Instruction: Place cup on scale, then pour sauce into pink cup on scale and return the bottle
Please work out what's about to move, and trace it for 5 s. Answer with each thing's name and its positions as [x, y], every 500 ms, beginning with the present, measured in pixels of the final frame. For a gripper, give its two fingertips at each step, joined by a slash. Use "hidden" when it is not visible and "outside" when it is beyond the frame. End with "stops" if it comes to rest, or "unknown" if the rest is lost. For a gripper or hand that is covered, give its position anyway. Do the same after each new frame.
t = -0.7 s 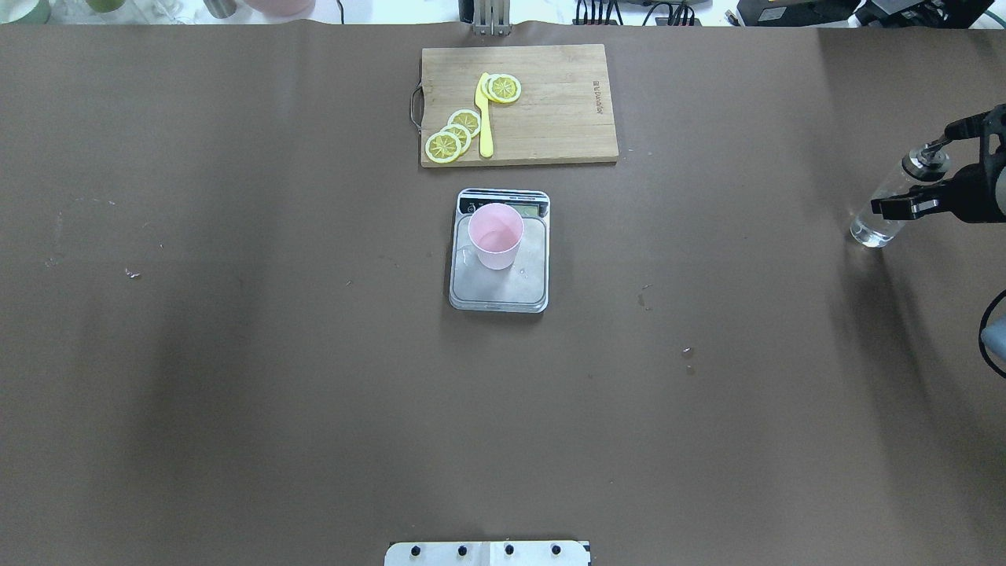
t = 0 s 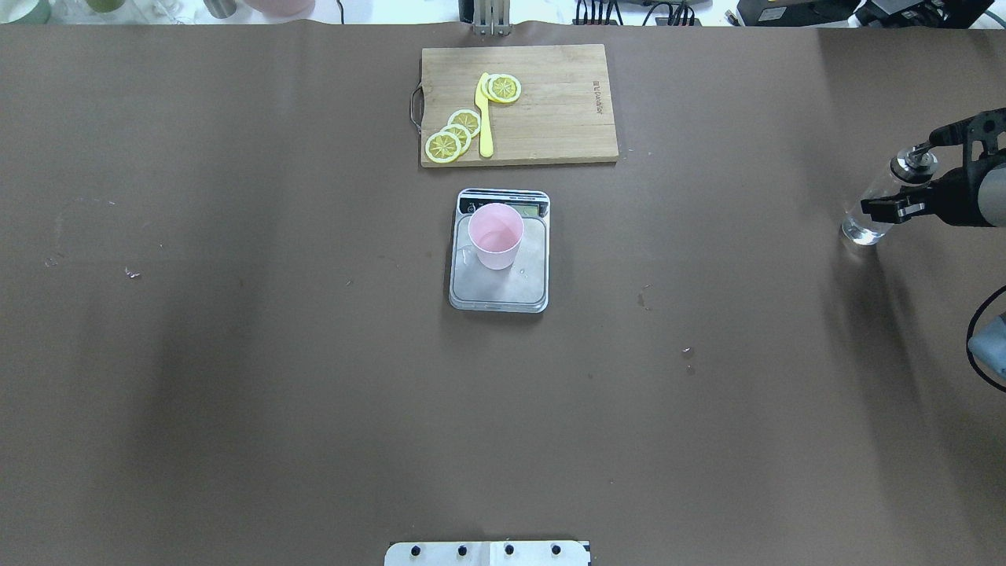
robot's right gripper: [865, 207]/[901, 194] [862, 206]/[897, 194] [862, 206]/[898, 194] [859, 209]/[908, 192] [868, 217]/[918, 198] [886, 232]/[936, 212] [917, 257]/[968, 237] [986, 272]/outside outside outside outside

